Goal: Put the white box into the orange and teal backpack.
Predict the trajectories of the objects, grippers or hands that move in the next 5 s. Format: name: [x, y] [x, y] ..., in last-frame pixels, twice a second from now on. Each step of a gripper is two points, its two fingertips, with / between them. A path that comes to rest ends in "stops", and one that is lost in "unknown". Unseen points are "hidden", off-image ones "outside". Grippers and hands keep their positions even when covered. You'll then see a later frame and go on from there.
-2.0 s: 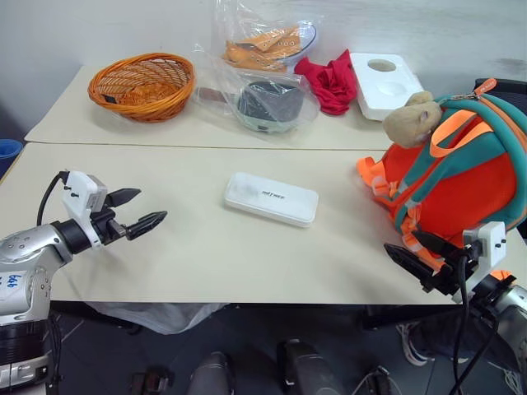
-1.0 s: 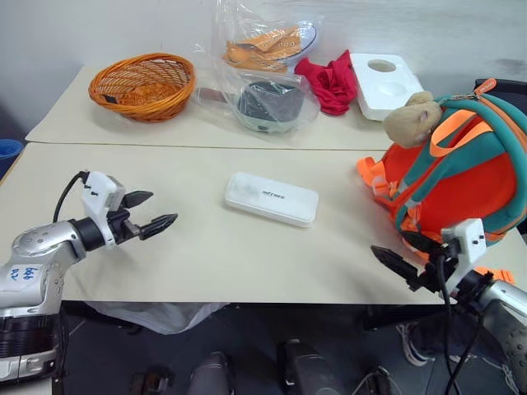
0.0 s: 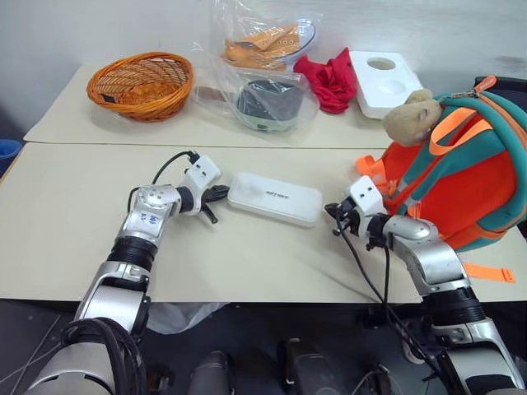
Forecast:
white rectangular box: [275, 199] [285, 202] [285, 201] [285, 200] [291, 192] [271, 155] [254, 139] [232, 122] [209, 105] [204, 100] [201, 104]
orange and teal backpack: [457, 172] [457, 172] [457, 172] [457, 172] [457, 172] [457, 172] [451, 170] [444, 167] [436, 164] [390, 181] [355, 199]
beige plush keychain: [412, 121] [412, 121] [412, 121] [412, 121] [412, 121] [408, 117] [396, 116] [384, 117] [373, 118] [336, 158] [319, 196]
left gripper: [231, 192]/[229, 188] [229, 202]/[226, 197] [239, 196]/[233, 199] [266, 195]/[258, 200] [273, 186]/[265, 192] [245, 151]/[239, 161] [227, 137]/[221, 148] [206, 122]/[201, 134] [185, 108]/[181, 120] [175, 108]/[171, 121] [165, 116]/[162, 130]
right gripper: [324, 207]/[329, 204] [336, 207]/[340, 203] [331, 206]/[336, 202] [329, 205]/[333, 202] [333, 211]/[337, 207] [399, 235]/[445, 229] [392, 203]/[429, 204] [366, 192]/[390, 191] [340, 180]/[352, 179] [343, 212]/[353, 209] [358, 239]/[368, 232]

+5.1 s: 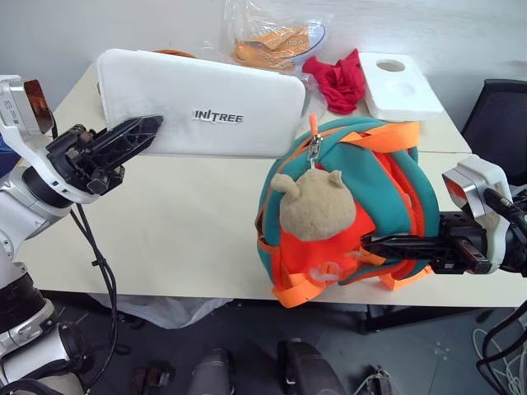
white rectangular box: [201, 105] [233, 132] [263, 163] [287, 188] hidden hidden hidden hidden hidden hidden hidden
orange and teal backpack: [348, 203] [347, 204] [345, 205] [342, 206] [337, 207] [342, 205] [340, 206] [340, 206] [336, 206] [339, 210] [359, 215]
beige plush keychain: [316, 204] [319, 204] [319, 204] [309, 201] [276, 194] [300, 198] [307, 206] [307, 208] [271, 212] [226, 230] [247, 249]
left gripper: [163, 118]/[160, 132] [205, 148]/[200, 152] [247, 181]/[242, 173] [280, 210]/[275, 191] [274, 218]/[271, 185] [265, 195]/[264, 150] [294, 225]/[289, 176] [297, 221]/[294, 186] [257, 212]/[254, 202] [211, 229]/[208, 214] [229, 249]/[227, 224]
right gripper: [361, 244]/[371, 236] [358, 246]/[367, 238] [353, 247]/[363, 240] [347, 250]/[357, 242] [339, 253]/[349, 245] [336, 252]/[346, 244] [334, 251]/[344, 243] [332, 250]/[342, 243] [336, 251]/[346, 243] [353, 256]/[368, 246] [378, 267]/[408, 249]

